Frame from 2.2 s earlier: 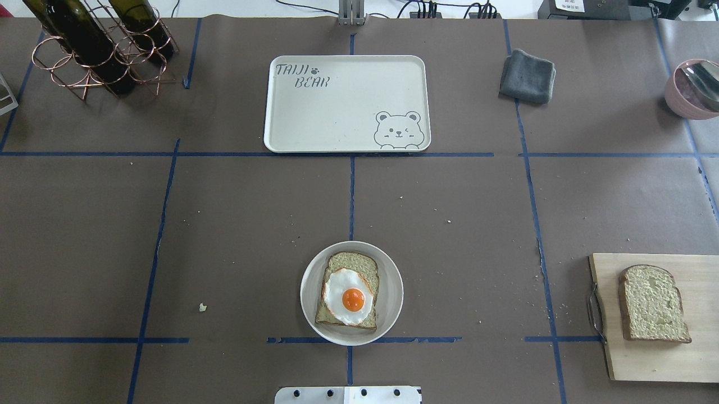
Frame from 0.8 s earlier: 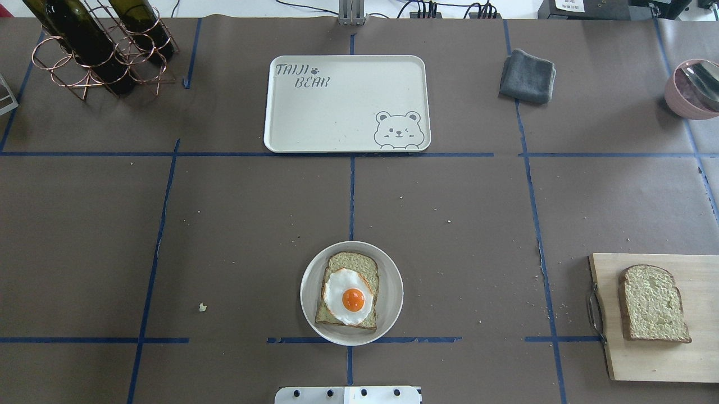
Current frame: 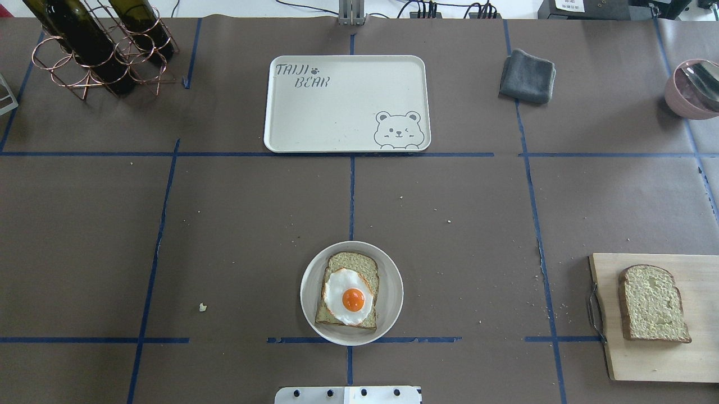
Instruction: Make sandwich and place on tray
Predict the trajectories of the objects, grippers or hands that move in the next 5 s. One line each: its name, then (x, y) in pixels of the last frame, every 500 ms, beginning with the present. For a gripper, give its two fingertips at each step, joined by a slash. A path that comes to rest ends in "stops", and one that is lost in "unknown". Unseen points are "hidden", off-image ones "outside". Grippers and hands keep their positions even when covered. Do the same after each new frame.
bread slice: (654, 304) (654, 304) (654, 304) (654, 304) (654, 304) (654, 304) (651, 305) (646, 309) (623, 309) (559, 276) (460, 246)
robot's right gripper: outside outside (709, 281)/outside (674, 277)/(702, 278) (660, 279)/(684, 280) (656, 285)/(678, 285) (661, 286)/(667, 286) (662, 289)/(665, 288) (641, 289)/(643, 289) (578, 255)/(580, 255) (484, 223)/(486, 223)

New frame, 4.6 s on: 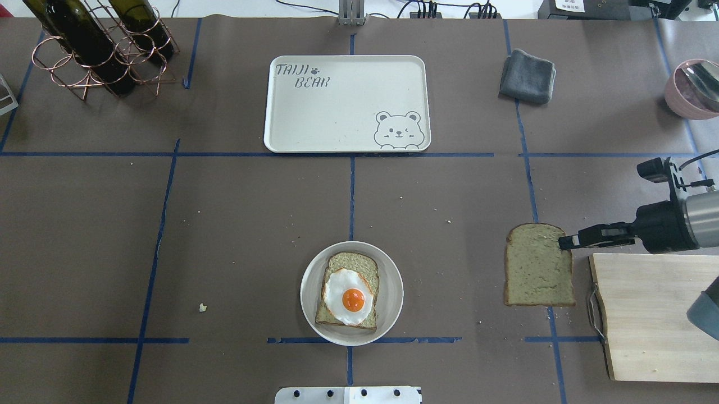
bread slice: (539, 265) (441, 247) (386, 269) (347, 284) stops
robot's left gripper: outside outside outside outside outside outside outside outside outside (67, 129)/(100, 150) (194, 213)/(235, 218)
robot's right gripper: (557, 243)/(559, 243) (454, 223)/(456, 223) (377, 250)/(380, 250) (369, 263)/(371, 263) (373, 262)/(376, 263) (372, 239)/(401, 243) (432, 178)/(471, 184) (558, 145)/(597, 139) outside outside outside

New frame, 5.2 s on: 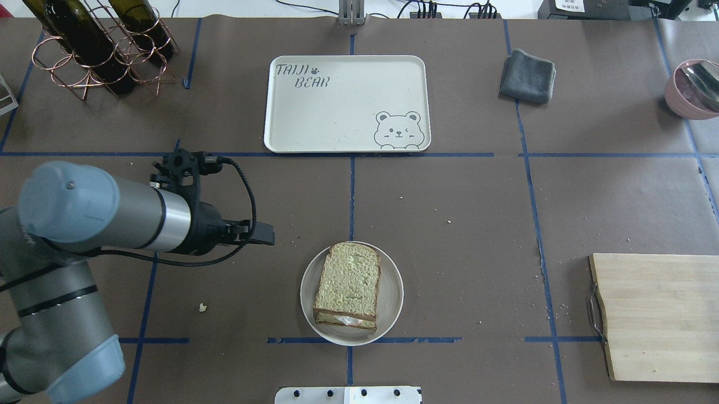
bread slice: (348, 283) (348, 283) (348, 283) (348, 283) (349, 282) (353, 278) (351, 245) (351, 165) (352, 128) (351, 88) (347, 88)
round white plate: (352, 293) (352, 293) (352, 293) (352, 293) (352, 292) (356, 289) (355, 259) (352, 180) (352, 142) (352, 102) (352, 100)
bread slice: (348, 292) (348, 292) (348, 292) (348, 292) (349, 291) (353, 289) (351, 258) (350, 180) (351, 143) (351, 105) (351, 102)
fried egg: (348, 296) (348, 296) (348, 296) (348, 296) (349, 296) (353, 293) (351, 262) (350, 183) (351, 146) (351, 106) (351, 103)
robot's left gripper: (230, 237)/(270, 236) (278, 267)/(302, 263) (288, 272)/(306, 269) (293, 279)/(311, 276) (299, 292)/(313, 291) (310, 293)/(312, 293) (306, 266)/(308, 266) (304, 183)/(306, 182) (305, 112)/(307, 112) (311, 101)/(312, 101) (305, 101)/(316, 99)

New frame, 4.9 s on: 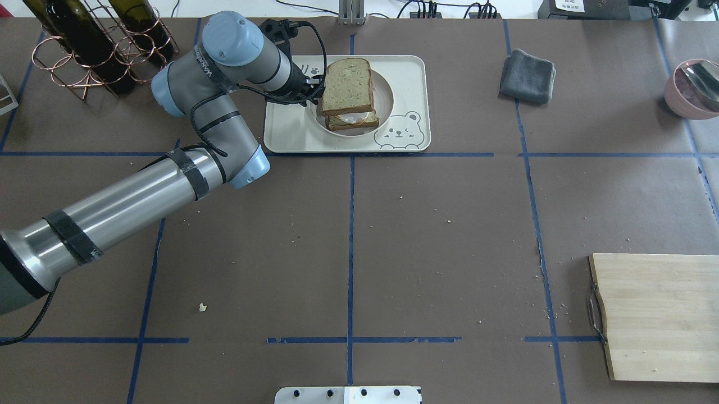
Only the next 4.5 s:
robot's left gripper: (308, 101)/(314, 100) (266, 78)/(302, 76) (190, 77)/(233, 81) (14, 72)/(62, 89) outside outside outside outside stops

